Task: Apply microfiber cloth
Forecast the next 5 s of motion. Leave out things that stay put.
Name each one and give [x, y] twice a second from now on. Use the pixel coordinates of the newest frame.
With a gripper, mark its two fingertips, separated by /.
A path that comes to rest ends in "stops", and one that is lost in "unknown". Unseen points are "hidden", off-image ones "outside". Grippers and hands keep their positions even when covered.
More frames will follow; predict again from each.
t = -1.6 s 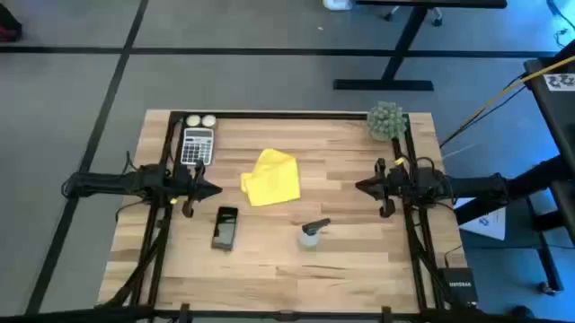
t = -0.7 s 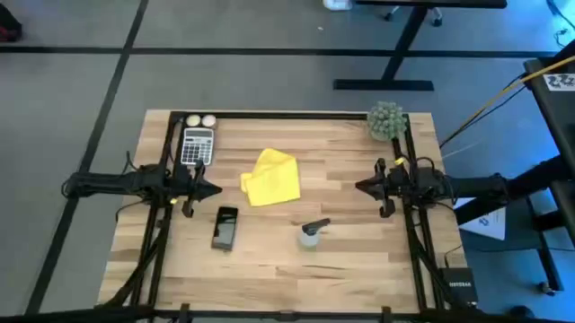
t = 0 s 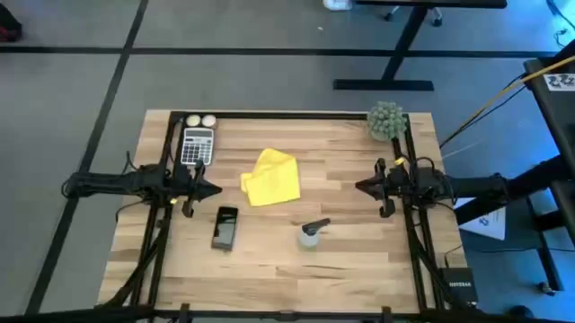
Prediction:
left gripper: [222, 189]/[222, 190] [222, 189]/[222, 190] [222, 189]/[222, 190] [222, 189]/[222, 190] [222, 189]/[222, 190] [222, 189]/[222, 190] [222, 189]/[222, 189] [223, 186]/[223, 187] [223, 189]/[223, 191] [227, 196]/[227, 198] [217, 207]/[217, 209]
right gripper: [355, 184]/[355, 186] [355, 184]/[355, 186] [355, 184]/[355, 186] [355, 184]/[355, 186] [355, 184]/[355, 186] [355, 184]/[355, 186] [358, 176]/[358, 178] [354, 145]/[353, 148] [275, 140]/[275, 143] [250, 198]/[252, 203] [242, 213]/[243, 225]

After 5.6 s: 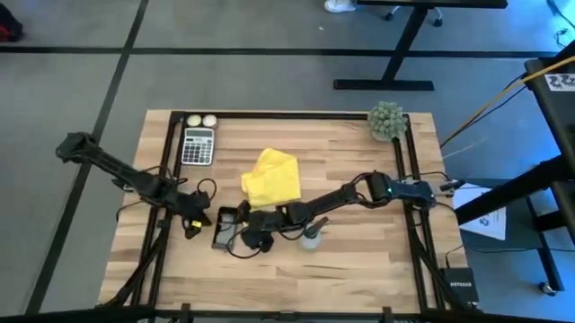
black smartphone: [225, 228] [227, 228] [228, 228] [231, 228] [235, 229] [239, 224] [245, 212] [273, 168] [330, 211] [350, 222] [345, 211]
left gripper: [212, 223]/[211, 224] [215, 223]/[214, 225] [218, 224]/[217, 226] [221, 225]/[220, 226] [226, 226]/[225, 228] [232, 227]/[231, 228] [235, 224]/[234, 226] [238, 221]/[237, 223] [269, 206]/[267, 214] [286, 204]/[284, 214] [294, 210]/[292, 220]
right gripper: [235, 218]/[239, 234] [236, 217]/[239, 234] [236, 215]/[238, 233] [237, 215]/[238, 232] [239, 216]/[240, 230] [239, 216]/[242, 226] [246, 207]/[248, 215] [278, 167]/[275, 173] [335, 212]/[331, 217] [356, 223]/[351, 228] [351, 212]/[347, 217]

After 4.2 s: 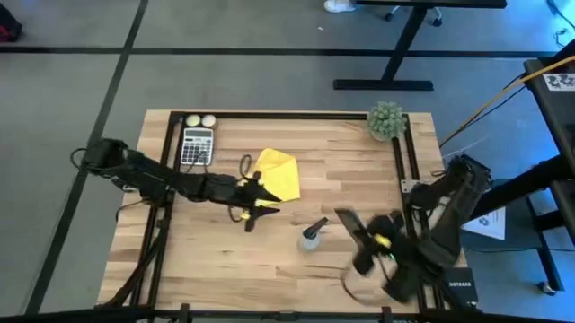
black smartphone: [353, 229] [348, 218] [343, 206] [342, 202] [344, 202] [346, 203] [343, 219] [340, 240] [336, 240] [338, 230] [340, 226]
left gripper: [281, 200]/[279, 210] [289, 206]/[287, 216] [297, 212]/[295, 222] [304, 214]/[302, 226] [311, 212]/[309, 229] [318, 211]/[316, 232] stops
right gripper: [358, 230]/[354, 234] [354, 219]/[350, 223] [349, 208]/[346, 212] [347, 204]/[344, 208] [348, 204]/[345, 208] [349, 204]/[346, 208] [348, 219]/[345, 223] [346, 238]/[344, 242] [343, 237]/[341, 242] [346, 228]/[344, 233] [348, 223]/[346, 228]

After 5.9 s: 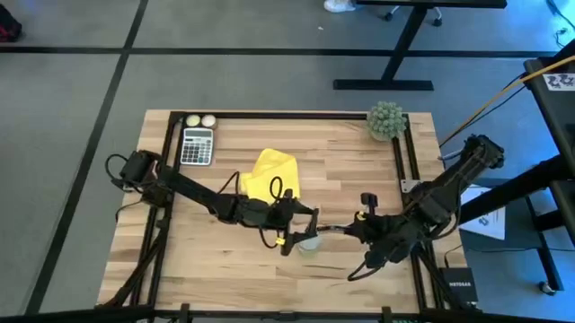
black smartphone: [337, 231] [342, 225] [336, 229] [329, 217] [321, 205] [315, 196] [315, 196] [318, 199] [324, 206] [330, 212] [342, 246]
spray bottle with black nozzle: [310, 236] [306, 239] [305, 240] [305, 239] [305, 238] [304, 236] [303, 234] [300, 235] [294, 238] [288, 242] [287, 242]
left gripper: [317, 212]/[314, 235] [319, 217]/[315, 240] [316, 219]/[314, 243] [317, 219]/[314, 243] [318, 220]/[315, 242] [318, 220]/[315, 241] [317, 218]/[315, 239] [307, 218]/[304, 238] [287, 219]/[285, 239] [266, 220]/[265, 240] [264, 242]/[264, 261]
right gripper: [345, 228]/[343, 232] [351, 223]/[349, 228] [343, 227]/[341, 231] [335, 216]/[333, 220] [327, 205]/[325, 209] [321, 196]/[318, 200] [321, 196]/[319, 200] [325, 198]/[322, 203] [330, 204]/[327, 209] [336, 210]/[333, 215] [348, 242]/[343, 249]

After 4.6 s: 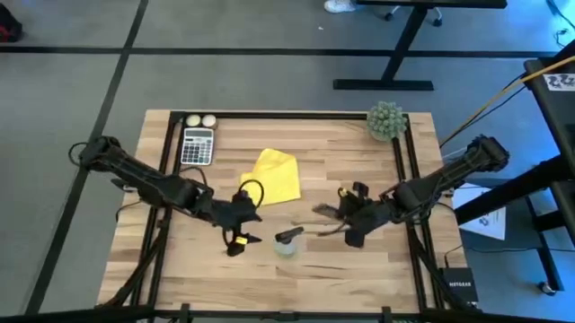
black smartphone: [332, 214] [344, 254] [309, 253] [320, 262] [328, 267] [329, 264] stops
spray bottle with black nozzle: [287, 242] [287, 242] [276, 243] [261, 241] [253, 240] [253, 239] [254, 238] stops
yellow microfiber cloth: [271, 179] [271, 179] [271, 179] [271, 179] [271, 179] [271, 179] [271, 179] [270, 179] [278, 184] [317, 208] [338, 240]
left gripper: [262, 220]/[261, 240] [265, 248]/[264, 266] [256, 257]/[259, 275] [249, 258]/[253, 276] [246, 258]/[251, 276] [248, 254]/[253, 272] [249, 251]/[255, 269] [250, 249]/[256, 267] [252, 251]/[257, 269] [259, 266]/[264, 283] [296, 270]/[298, 279]
right gripper: [337, 211]/[334, 216] [350, 249]/[345, 257] [317, 246]/[313, 256] [324, 253]/[319, 264] [323, 245]/[318, 259] [309, 217]/[305, 232] [296, 189]/[293, 205] [286, 181]/[284, 195] [289, 186]/[289, 192] [331, 203]/[330, 207] [352, 236]/[351, 239]

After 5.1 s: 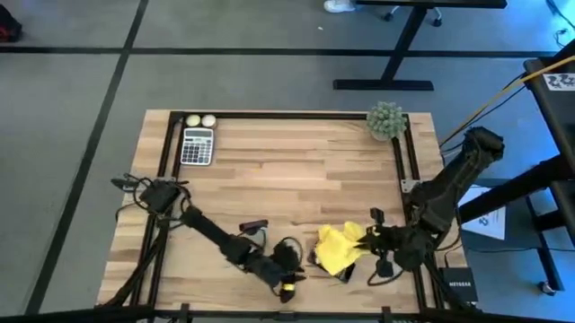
spray bottle with black nozzle: [255, 234] [259, 212] [258, 215] [258, 218] stops
yellow microfiber cloth: [341, 247] [335, 248] [342, 254] [349, 259] [344, 262] [325, 256] [342, 268] [317, 266] [320, 263] [323, 259] [325, 257]
left gripper: [305, 270]/[306, 277] [314, 256]/[314, 259] stops
right gripper: [355, 243]/[354, 247] [350, 245]/[349, 249] [354, 249]/[353, 253] [358, 254]/[357, 258] [350, 255]/[349, 259] [322, 254]/[321, 257] [346, 264]/[345, 267] [324, 260]/[323, 264] [326, 256]/[325, 260] [327, 253]/[326, 256] [328, 249]/[327, 253]

